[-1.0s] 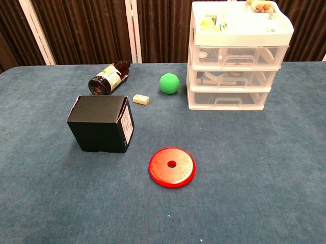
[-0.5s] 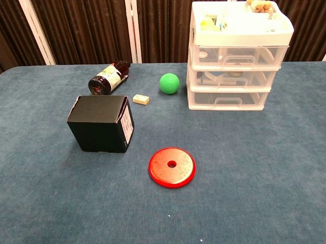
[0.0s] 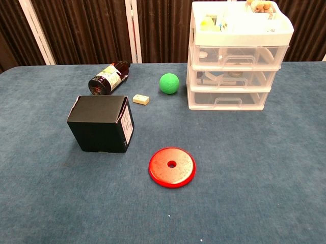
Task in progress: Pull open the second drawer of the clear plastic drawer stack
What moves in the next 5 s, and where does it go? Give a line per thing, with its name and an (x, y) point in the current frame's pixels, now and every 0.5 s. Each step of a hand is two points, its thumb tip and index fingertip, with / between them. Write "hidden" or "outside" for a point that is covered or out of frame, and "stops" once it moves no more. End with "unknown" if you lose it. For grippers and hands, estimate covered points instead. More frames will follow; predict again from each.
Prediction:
black five-fingered robot hand: outside outside (255, 72)/(266, 89) (227, 85)/(231, 99) (214, 85)/(219, 91) (215, 84)/(221, 87) (226, 83)/(229, 86) (219, 83)/(223, 83) (215, 86)/(223, 87) (220, 92)/(224, 98) (230, 89)/(233, 105)

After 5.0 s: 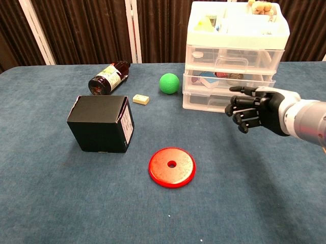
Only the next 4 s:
clear plastic drawer with stationery: (228, 83) (228, 83) (228, 83) (228, 84) (226, 88) (227, 97) (229, 99) stops
black five-fingered robot hand: (230, 89)/(233, 105) (246, 70)/(250, 93) (250, 78)/(263, 90) (251, 86)/(266, 93) (250, 90)/(266, 95) (253, 105)/(273, 112) (265, 87)/(276, 111) (281, 66)/(281, 102) outside

